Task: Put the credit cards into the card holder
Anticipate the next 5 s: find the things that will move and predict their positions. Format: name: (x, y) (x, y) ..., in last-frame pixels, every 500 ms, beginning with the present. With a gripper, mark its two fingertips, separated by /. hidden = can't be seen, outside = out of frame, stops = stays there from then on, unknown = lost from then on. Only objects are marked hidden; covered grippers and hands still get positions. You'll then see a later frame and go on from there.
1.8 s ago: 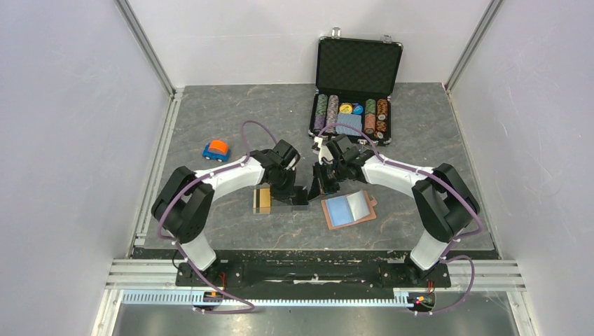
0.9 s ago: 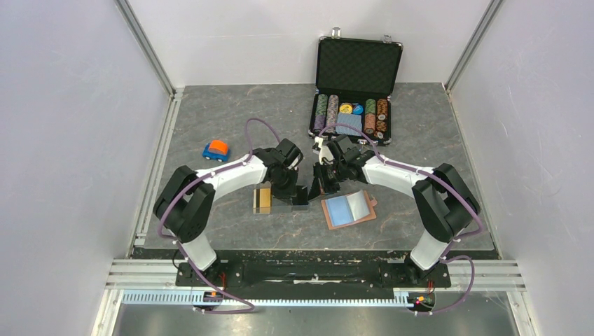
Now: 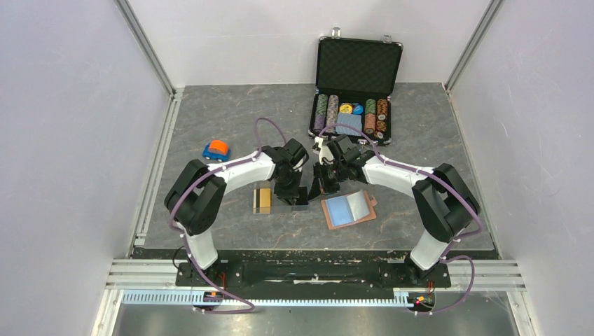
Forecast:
black credit card: (299, 196) (299, 196) (299, 196) (300, 196) (300, 196) (301, 194) (302, 193) (312, 190) (323, 186) (329, 184) (341, 181)
robot's left gripper: (293, 204)/(296, 204) (293, 204)/(293, 204) (296, 200)/(296, 200) (294, 203)/(296, 203) (301, 197)/(304, 197) (304, 198)/(304, 198) (299, 189)/(299, 189) (310, 196)/(310, 196) (322, 192)/(322, 192) (319, 192)/(323, 190) (288, 190)/(305, 182)
robot's right gripper: (309, 199)/(309, 199) (309, 199)/(309, 199) (309, 199)/(309, 199) (310, 200)/(310, 200) (310, 200)/(310, 200) (310, 199)/(310, 199) (309, 188)/(326, 185) (325, 194)/(336, 191) (325, 186)/(327, 185) (327, 183)/(327, 183) (343, 177)/(343, 177)

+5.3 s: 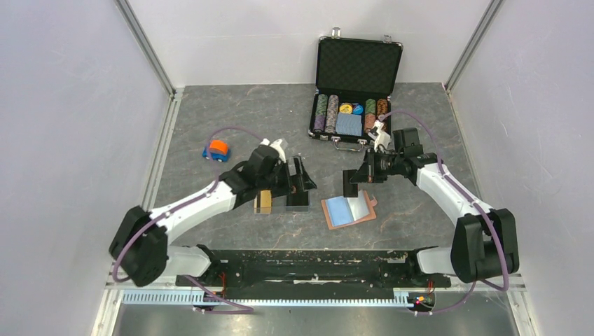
clear tray of cards: (281, 200) (280, 200) (274, 200) (265, 200) stops
black credit card: (350, 183) (358, 191) (359, 199) (357, 207) (354, 208) (352, 209) (351, 206) (349, 204) (349, 205) (349, 208) (350, 211)
black credit card: (297, 197) (296, 197) (289, 197) (281, 198) stops
robot's left gripper: (296, 191)/(316, 186) (319, 197)/(336, 198) (301, 203)/(320, 206) (311, 207)/(322, 208) (319, 214)/(324, 214) (319, 214)/(321, 214) (317, 213)/(317, 213) (312, 208)/(322, 210) (316, 210)/(320, 211) (318, 214)/(319, 214) (318, 215)/(319, 215)
robot's right gripper: (351, 180)/(351, 180) (359, 187)/(359, 187) (362, 193)/(362, 193) (357, 203)/(357, 203) (354, 205)/(354, 205) (352, 206)/(352, 206) (351, 203)/(351, 203) (350, 201)/(350, 201) (350, 202)/(350, 202) (351, 208)/(351, 208) (351, 209)/(351, 209)

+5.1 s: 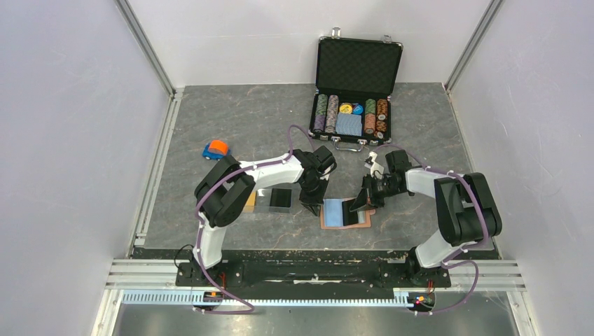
brown card holder with blue sleeves: (346, 213) (346, 213) (346, 214) (345, 214) (349, 215) (353, 216) (356, 217) (358, 217) (357, 217) (355, 216) (362, 217)
robot's left gripper: (318, 215)/(319, 215) (319, 215)/(319, 215) (319, 215)/(319, 215) (319, 216)/(319, 216) (320, 217)/(320, 217) (323, 217)/(323, 217) (329, 215)/(329, 215) stops
robot's right gripper: (351, 209)/(351, 209) (349, 208)/(349, 208) (346, 208)/(346, 208) (340, 210)/(340, 210) (336, 209)/(344, 211) (336, 209)/(354, 209) (338, 211)/(356, 209) (335, 211)/(350, 213) (332, 212)/(348, 213) (332, 214)/(349, 213) (339, 220)/(359, 213)

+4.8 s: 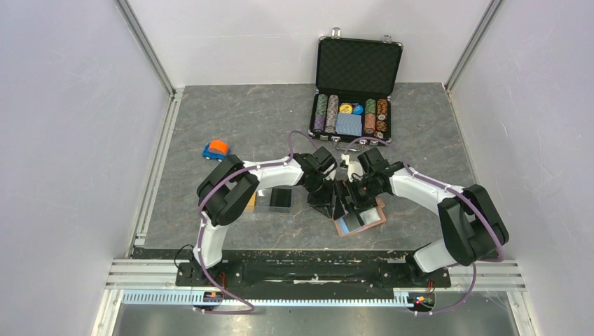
black credit card: (353, 218) (359, 218) (359, 218) (356, 219) (348, 220) (339, 216) stops
robot's left gripper: (331, 216)/(331, 216) (332, 216)/(332, 216) (333, 215)/(333, 215) (337, 220)/(337, 220) (334, 219)/(334, 219) (327, 207)/(329, 207) (329, 204)/(333, 204) (333, 207)/(338, 206) (335, 211)/(338, 211) (340, 210)/(340, 210) (333, 205)/(333, 205)
robot's right gripper: (335, 218)/(353, 213) (345, 217)/(365, 209) (348, 214)/(370, 205) (352, 218)/(361, 215) (349, 219)/(352, 219) (337, 216)/(346, 216) (342, 215)/(352, 214) (352, 220)/(353, 220) (352, 222)/(352, 222) (352, 221)/(352, 221) (353, 201)/(353, 201)

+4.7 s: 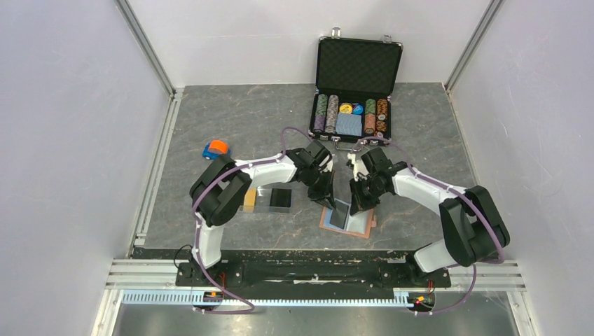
black credit card: (340, 214) (346, 217) (352, 219) hidden hidden hidden hidden hidden hidden hidden hidden
robot's left gripper: (335, 208)/(335, 208) (336, 207)/(339, 207) (353, 209)/(357, 208) (363, 221)/(367, 221) (340, 196)/(344, 195) (293, 178)/(299, 175) (265, 197)/(274, 196) (270, 204)/(278, 203) (282, 201)/(284, 201) stops
robot's right gripper: (351, 213)/(351, 213) (358, 196)/(359, 196) (365, 194)/(365, 194) (369, 192)/(370, 192) (364, 196)/(365, 196) (339, 198)/(340, 198) (323, 197)/(327, 196) stops

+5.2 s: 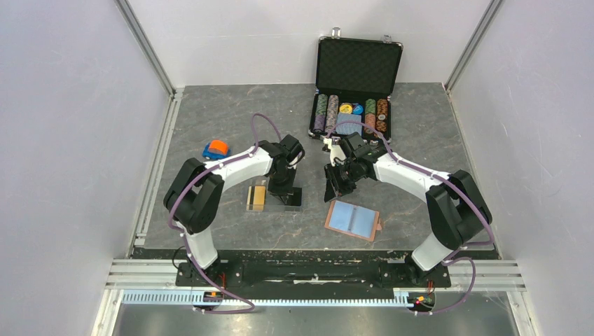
black credit card: (292, 197) (296, 196) (298, 194) (303, 189) (317, 183) (331, 183) (333, 185) (333, 186) (352, 200) (359, 212) (354, 211)
robot's left gripper: (286, 202)/(286, 202) (294, 197)/(295, 197) (301, 197)/(301, 197) (293, 188)/(293, 188) (317, 188)/(317, 188) (328, 186)/(328, 186) (329, 190)/(329, 190) (327, 189)/(330, 189) (330, 197)/(335, 197) (325, 214)/(328, 214) (324, 216)/(325, 216)
robot's right gripper: (325, 200)/(328, 199) (325, 200)/(328, 199) (326, 199)/(328, 199) (325, 191)/(334, 189) (336, 190)/(348, 188) (335, 190)/(338, 189) (334, 188)/(335, 187) (335, 186)/(335, 186) (354, 200)/(354, 200) (361, 213)/(361, 213) (357, 214)/(357, 214)

